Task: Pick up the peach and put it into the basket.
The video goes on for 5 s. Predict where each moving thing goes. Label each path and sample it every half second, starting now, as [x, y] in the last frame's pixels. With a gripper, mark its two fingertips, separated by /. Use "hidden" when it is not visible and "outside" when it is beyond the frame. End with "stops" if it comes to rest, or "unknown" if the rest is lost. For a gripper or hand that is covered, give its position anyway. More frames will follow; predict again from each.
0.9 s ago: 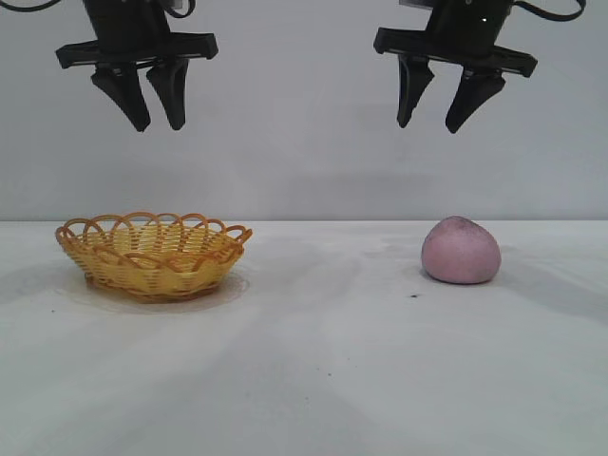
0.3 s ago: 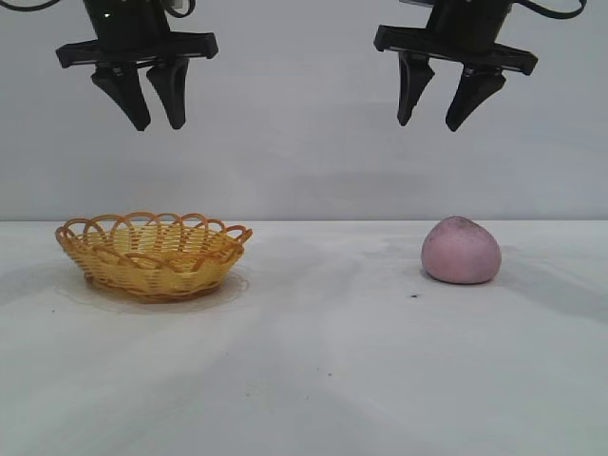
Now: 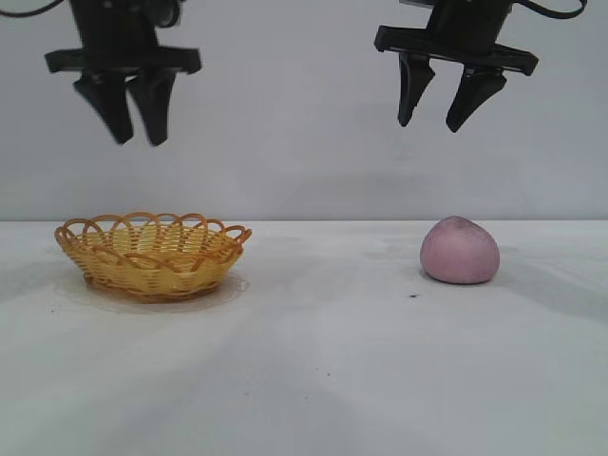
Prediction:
yellow wicker basket: [154, 257] [157, 258] [202, 243] [278, 218] [284, 250] [283, 271] stops
left gripper: [123, 143]/[157, 145] [105, 217]/[134, 223] [132, 244]/[153, 239] [189, 237]/[202, 211] [186, 274]/[203, 248] [169, 296]/[219, 254] [62, 251]/[125, 221] outside outside outside outside
right gripper: [403, 125]/[452, 131] [403, 127]/[454, 133] [406, 130]/[456, 135] [409, 132]/[459, 137] [408, 132]/[458, 136] [408, 131]/[458, 136] [407, 131]/[457, 136] [406, 130]/[456, 135] [406, 131]/[456, 136] [407, 132]/[456, 137] [412, 141]/[463, 146]

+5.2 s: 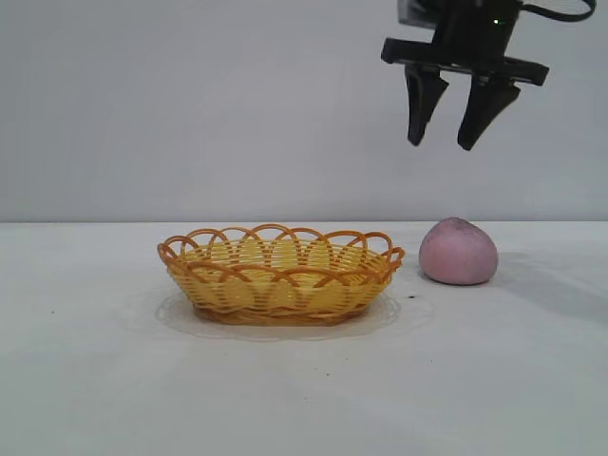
pink peach: [461, 251] [459, 247] [421, 164] [289, 219] [289, 246] [287, 250] [284, 254] stops
right gripper: [414, 145]/[465, 150] [428, 217]/[482, 222] [405, 153]/[437, 135] [275, 203]/[310, 182] [264, 233]/[307, 225] [376, 205]/[424, 201] [488, 178]/[542, 178] [566, 85]/[606, 87] outside outside outside

